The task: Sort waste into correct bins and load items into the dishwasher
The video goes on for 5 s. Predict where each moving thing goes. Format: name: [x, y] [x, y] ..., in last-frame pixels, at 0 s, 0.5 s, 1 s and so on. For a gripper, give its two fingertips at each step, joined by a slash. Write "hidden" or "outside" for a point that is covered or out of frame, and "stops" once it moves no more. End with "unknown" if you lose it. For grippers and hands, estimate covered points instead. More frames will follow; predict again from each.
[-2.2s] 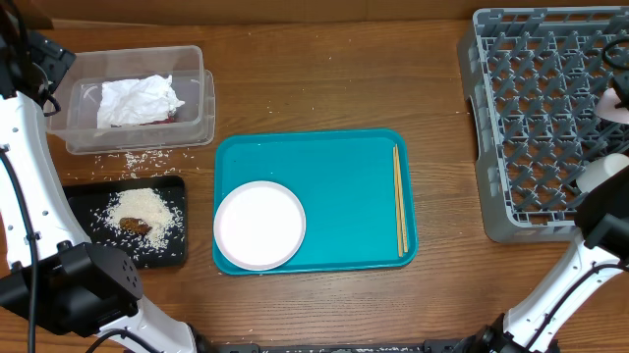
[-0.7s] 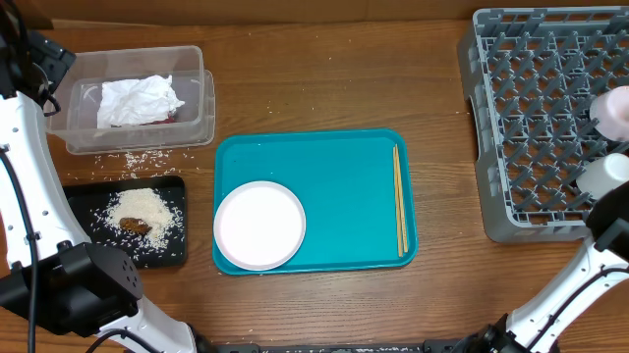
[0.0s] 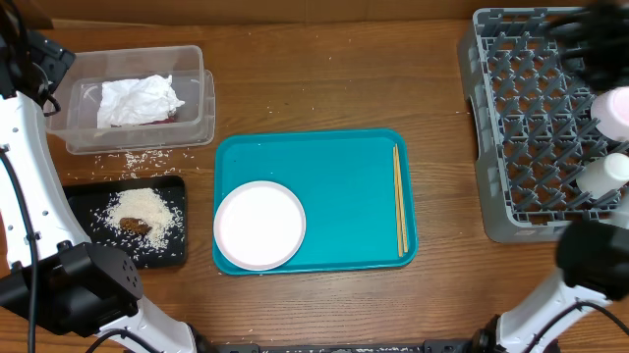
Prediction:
robot's right gripper: [534, 34]/[551, 58] [373, 149]/[408, 148] [371, 206]/[402, 203] [367, 204]/[395, 202] [365, 198]/[396, 196] [368, 190]/[400, 188] [368, 194]/[400, 192] [370, 195]/[396, 192] [387, 199]/[390, 199] [415, 129]/[420, 128] [384, 179]/[395, 178]

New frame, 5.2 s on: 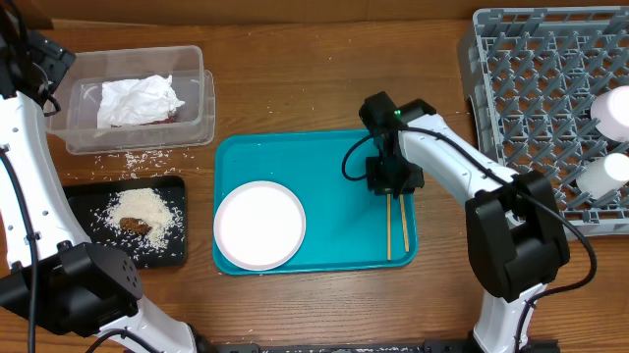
wooden chopstick: [388, 202] [403, 176] [418, 151] [468, 104] [505, 82] [527, 69] hidden hidden hidden hidden hidden
wooden chopstick: [402, 198] [402, 198] [402, 198] [402, 198] [402, 198] [402, 198] [402, 198] [401, 199] [399, 200] [397, 202] [413, 185]
robot's right gripper: [384, 194]/[396, 193] [384, 199]/[391, 199] [397, 195]/[397, 195] [482, 87]/[482, 87] [539, 55]/[539, 55] [512, 67]/[529, 66] [482, 99]/[494, 102] [407, 152]/[420, 154] [389, 189]/[403, 189] [390, 193]/[403, 193] [403, 187]/[403, 187]

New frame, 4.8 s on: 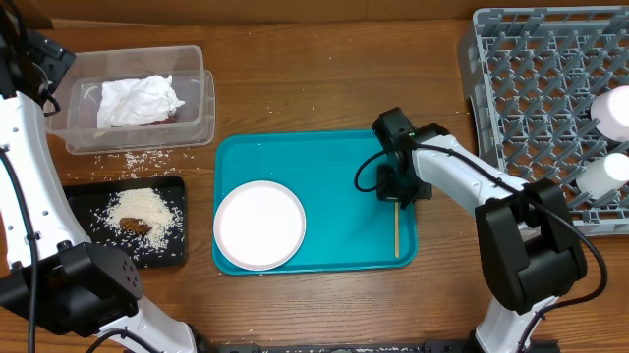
wooden chopstick: [396, 203] [438, 157] [480, 112] [514, 76] hidden hidden hidden hidden hidden hidden hidden
pale pink plate: [259, 226] [259, 226] [259, 226] [259, 226] [259, 226] [259, 226] [259, 226] [259, 226] [259, 226] [259, 226] [275, 214]
robot's right gripper: [398, 198]/[399, 198] [455, 99]/[455, 99] [543, 44]/[544, 44] [504, 76]/[519, 75] [484, 81]/[513, 89] [546, 90]/[590, 116] [470, 127]/[503, 148] [328, 203]/[362, 203] [299, 224]/[325, 225] [299, 218]/[316, 221] [309, 230]/[309, 230]

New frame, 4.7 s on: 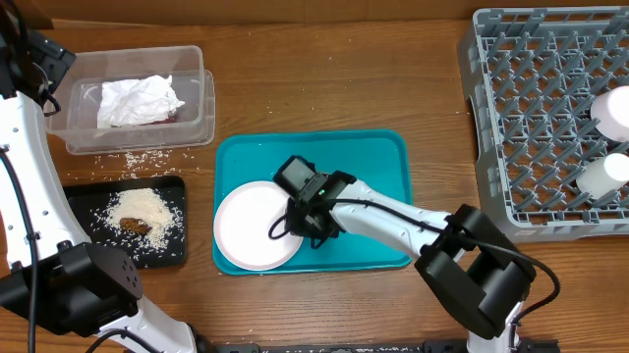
pale pink plate: [259, 226] [285, 207] [419, 93] [544, 36] [545, 41] [534, 54] [537, 53] stops
robot's right gripper: [299, 227]/[308, 228] [320, 222]/[320, 222] [487, 92]/[487, 93] [627, 39]/[627, 39] [613, 45]/[613, 45] [583, 55]/[583, 56] [505, 56]/[565, 65] [450, 129]/[513, 138] [423, 198]/[485, 204] [417, 202]/[477, 205] [418, 190]/[475, 192]

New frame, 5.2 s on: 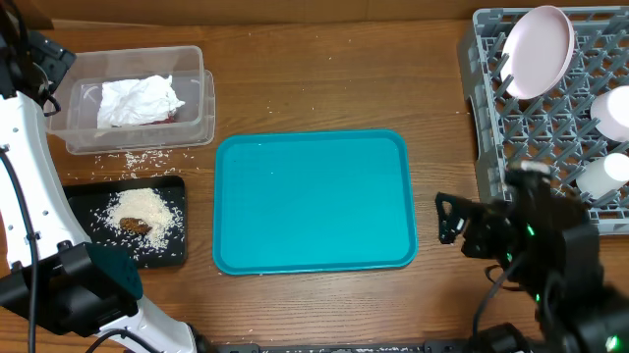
robot's left gripper: [22, 110]/[52, 61] [22, 110]/[52, 61] [22, 110]/[52, 61] [22, 110]/[52, 61] [22, 110]/[52, 61] [22, 110]/[52, 61] [22, 110]/[52, 61] [34, 134]/[67, 88] [73, 183]/[109, 141] [158, 184]/[203, 165] [186, 211]/[232, 205]
robot's right gripper: [439, 197]/[492, 202] [464, 197]/[510, 202] [475, 190]/[520, 195] [477, 194]/[529, 199] [482, 194]/[534, 200] stops

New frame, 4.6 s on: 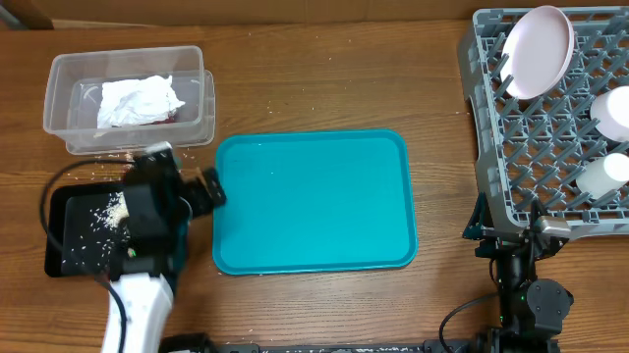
robot's left gripper: [169, 187]/[215, 173] [187, 212]/[233, 206] [186, 218]/[233, 213] [176, 213]/[226, 210] [166, 209]/[220, 206] stops

